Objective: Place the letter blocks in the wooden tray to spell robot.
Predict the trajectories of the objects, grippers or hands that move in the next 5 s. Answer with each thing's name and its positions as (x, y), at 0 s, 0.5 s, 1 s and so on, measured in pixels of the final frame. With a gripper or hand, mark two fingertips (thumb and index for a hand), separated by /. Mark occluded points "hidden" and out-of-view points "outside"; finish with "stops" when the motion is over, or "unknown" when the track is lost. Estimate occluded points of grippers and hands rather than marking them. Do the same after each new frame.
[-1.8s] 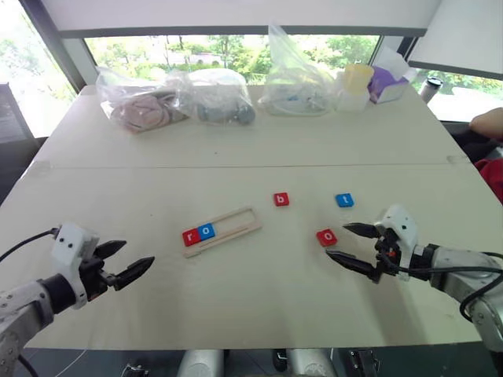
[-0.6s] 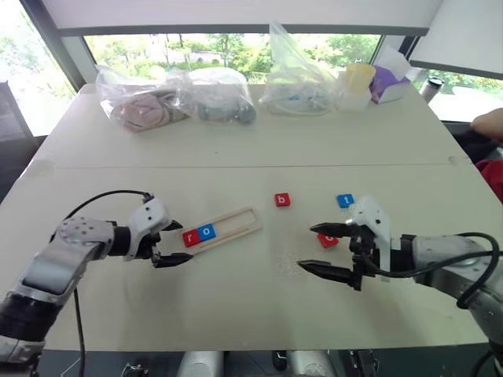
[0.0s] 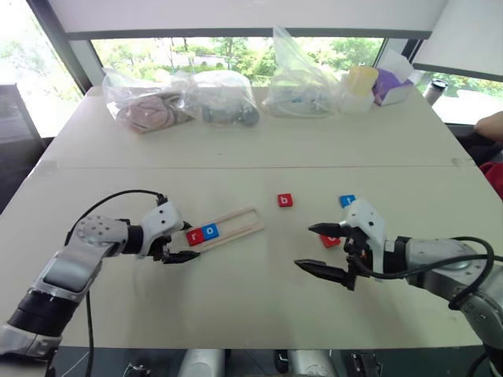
wooden tray: (224, 232) (237, 240) (245, 238) (241, 238) (233, 238) stops
red letter r block: (195, 237) (205, 240) (214, 235) (210, 234) (203, 235) stops
blue letter o block: (210, 232) (221, 238) (230, 235) (226, 234) (219, 234) stops
red letter b block: (285, 200) (285, 200) (283, 200) (275, 199) (267, 198) (277, 204) (309, 221) (340, 238) (347, 241) stops
red letter o block: (330, 239) (331, 240) (329, 238) (320, 236) hidden hidden hidden (309, 232) stops
blue letter t block: (348, 202) (349, 202) (346, 201) (337, 199) (329, 196) stops
left gripper: (192, 226)/(200, 254) (205, 228)/(207, 258) (216, 222)/(213, 254) (194, 221)/(193, 254) (176, 222)/(182, 254) (180, 220)/(190, 251) (190, 218)/(198, 250) (199, 216)/(206, 248) (198, 220)/(202, 254) (193, 226)/(197, 262) (185, 230)/(191, 266)
right gripper: (308, 229)/(294, 262) (316, 225)/(299, 255) (317, 222)/(299, 251) (301, 208)/(276, 223) (283, 196)/(254, 201) (287, 200)/(264, 202) (319, 215)/(290, 216) (351, 230)/(316, 229) (364, 230)/(345, 243) (363, 223)/(356, 256) (352, 228)/(349, 252)
human hand: outside outside outside (500, 192)/(501, 214) (494, 189)/(501, 215) (489, 185)/(501, 215) stops

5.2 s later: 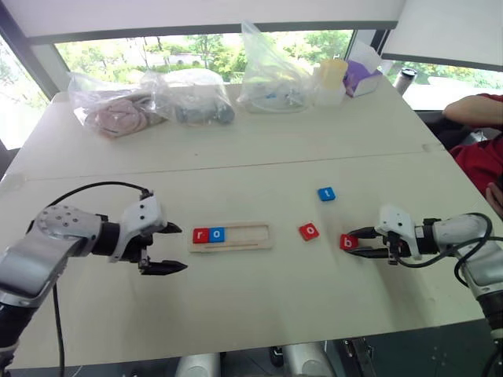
red letter b block: (349, 242) (247, 211) (237, 225) (230, 229) (229, 231) stops
red letter o block: (309, 232) (307, 231) (307, 231) (306, 231) (306, 231) (306, 231) (306, 231) (307, 231) (303, 230) (305, 228) (286, 220)
left gripper: (182, 231)/(188, 266) (167, 229)/(174, 263) (168, 236)/(176, 270) (172, 228)/(182, 261) (174, 225)/(185, 256) (176, 225)/(187, 257) (176, 224)/(187, 256) (183, 223)/(193, 255) (194, 219)/(202, 251) (184, 226)/(195, 258) (183, 223)/(194, 255)
right gripper: (347, 233)/(344, 251) (246, 203)/(244, 220) (236, 216)/(233, 233) (230, 220)/(227, 239) (228, 212)/(226, 245) (225, 214)/(222, 248) (231, 216)/(225, 250) (275, 180)/(260, 208) (314, 200)/(316, 236) (301, 214)/(309, 245) (284, 212)/(286, 229)

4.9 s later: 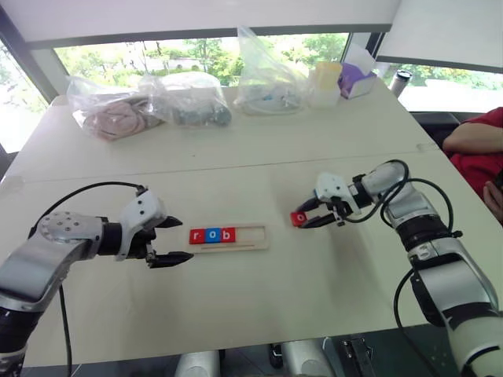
red letter o block: (299, 218) (249, 226) (246, 230) stops
blue letter t block: hidden (323, 194) (321, 194) (321, 194) (321, 194) (321, 194) (323, 193) (323, 193) (324, 193) (328, 202) (324, 225)
left gripper: (183, 223)/(194, 255) (182, 225)/(193, 256) (184, 225)/(195, 256) (185, 225)/(196, 256) (185, 225)/(196, 256) (185, 225)/(196, 256) (189, 215)/(200, 247) (200, 193)/(212, 225) (201, 195)/(214, 226) (211, 206)/(220, 238) (233, 220)/(236, 257)
right gripper: (296, 210)/(299, 227) (248, 218)/(247, 235) (245, 219)/(243, 240) (241, 213)/(239, 247) (243, 209)/(242, 243) (245, 205)/(244, 239) (285, 170)/(273, 199) (331, 180)/(305, 186) (336, 188)/(313, 189) (337, 198)/(313, 199) (334, 216)/(300, 215)

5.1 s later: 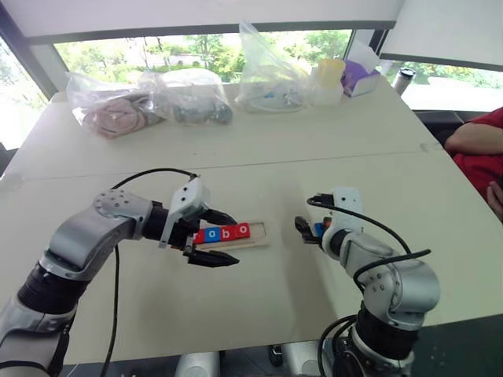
blue letter t block: (323, 229) (325, 231) (325, 230) (286, 229) (261, 231) (258, 228) (256, 227) (256, 227) stops
left gripper: (237, 223)/(240, 261) (224, 228)/(228, 264) (213, 232)/(216, 273) (207, 236)/(212, 277) (204, 238)/(210, 278) (208, 235)/(216, 274) (208, 233)/(218, 272) (207, 231)/(217, 269) (205, 229)/(216, 266) stops
right gripper: (334, 220)/(297, 218) (337, 184)/(321, 212) (319, 218)/(323, 251) (282, 219)/(285, 243) (257, 222)/(260, 242) (254, 220)/(256, 237) (252, 213)/(253, 234) (255, 200)/(253, 226) (258, 187)/(252, 217) (263, 177)/(255, 208) (264, 180)/(258, 212)

